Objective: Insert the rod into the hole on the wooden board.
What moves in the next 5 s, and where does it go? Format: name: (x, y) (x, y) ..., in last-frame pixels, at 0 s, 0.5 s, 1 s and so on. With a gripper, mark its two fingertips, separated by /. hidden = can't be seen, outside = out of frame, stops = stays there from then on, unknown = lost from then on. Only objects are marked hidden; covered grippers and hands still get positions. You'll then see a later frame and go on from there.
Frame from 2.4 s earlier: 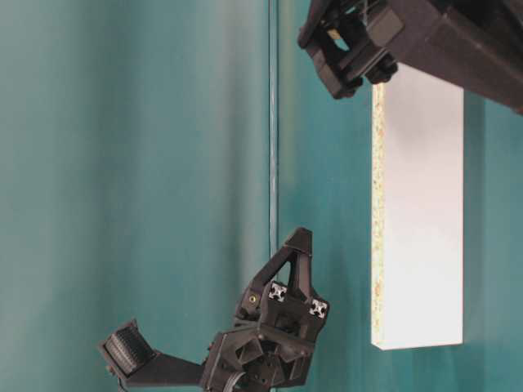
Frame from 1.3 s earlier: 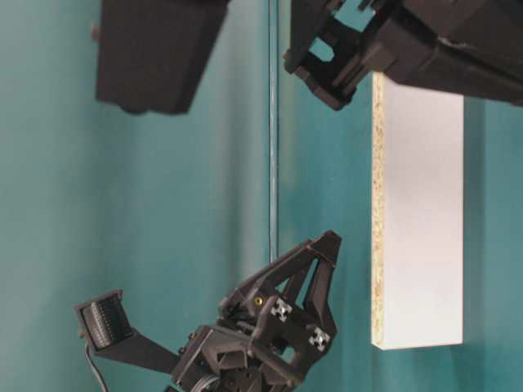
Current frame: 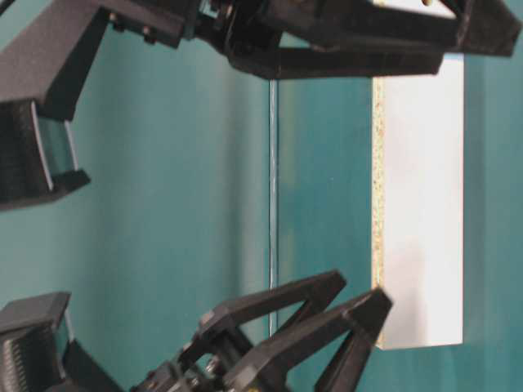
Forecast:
left gripper: (387, 296)/(342, 276) (419, 270)/(366, 257) (442, 252)/(384, 243) (441, 252)/(384, 243) (441, 252)/(384, 243) (441, 253)/(384, 245) (445, 256)/(387, 249) (451, 261)/(391, 254) (456, 266)/(394, 259) stops

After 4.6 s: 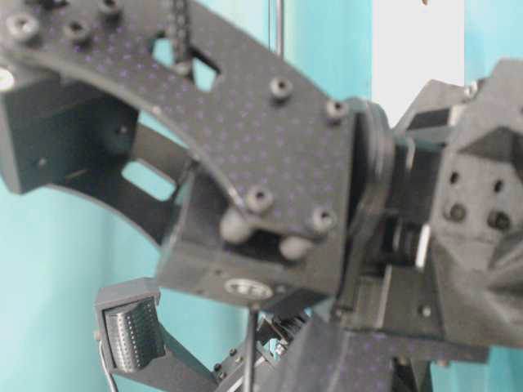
wooden dowel rod: hidden hidden hidden hidden hidden (363, 298) (271, 210) (243, 150) (239, 110) (257, 68) (276, 39)
left gripper: (458, 268)/(395, 261) (458, 268)/(395, 261) (458, 268)/(395, 261) (458, 268)/(396, 261) (459, 270)/(397, 262) (459, 270)/(397, 262) (461, 272)/(399, 264) (458, 272)/(398, 264) (450, 265)/(394, 259) (448, 265)/(394, 259) (445, 265)/(394, 260)
right gripper: outside outside outside outside outside (365, 339)/(355, 323) (259, 239)/(260, 228) (228, 173)/(234, 166) (220, 129)/(227, 124) (236, 84)/(244, 80) (256, 51)/(263, 47)

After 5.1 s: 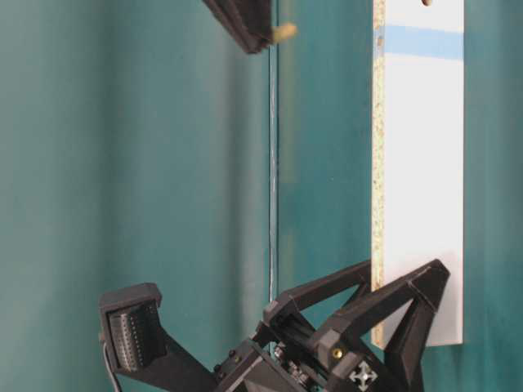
wooden dowel rod: (279, 34) (291, 38) (303, 41) (312, 41) (321, 40) (339, 47) (355, 56) (363, 52) (366, 50) (369, 47) (369, 46)
left gripper: (445, 265)/(394, 260) (445, 268)/(396, 263) (445, 271)/(398, 266) (442, 271)/(403, 267) (439, 271)/(409, 269) stops
right gripper: (259, 46)/(266, 42) (270, 49)/(278, 45) (281, 53)/(289, 48) (292, 54)/(299, 48) (302, 53)/(309, 48) (319, 59)/(327, 54) (336, 69)/(344, 63) (342, 66)/(351, 61) (346, 63)/(355, 58) (351, 60)/(359, 56) (351, 56)/(359, 52)

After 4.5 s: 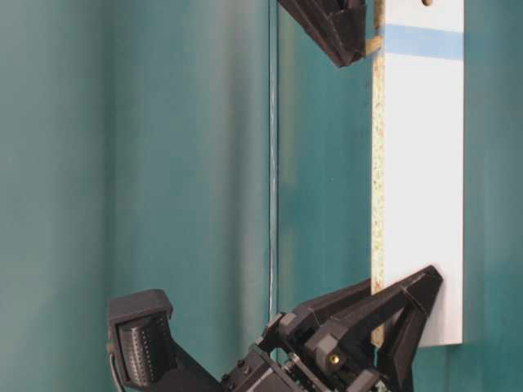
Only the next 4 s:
wooden dowel rod: (369, 47) (369, 46) (371, 44) (377, 43) stops
right gripper: (351, 60)/(359, 56) (351, 56)/(359, 52) (354, 51)/(359, 47) (369, 46)/(364, 44) (375, 55)/(369, 52) (377, 51)/(369, 50) (379, 43)/(369, 44) (373, 9)/(350, 23) (301, 8)/(284, 23)

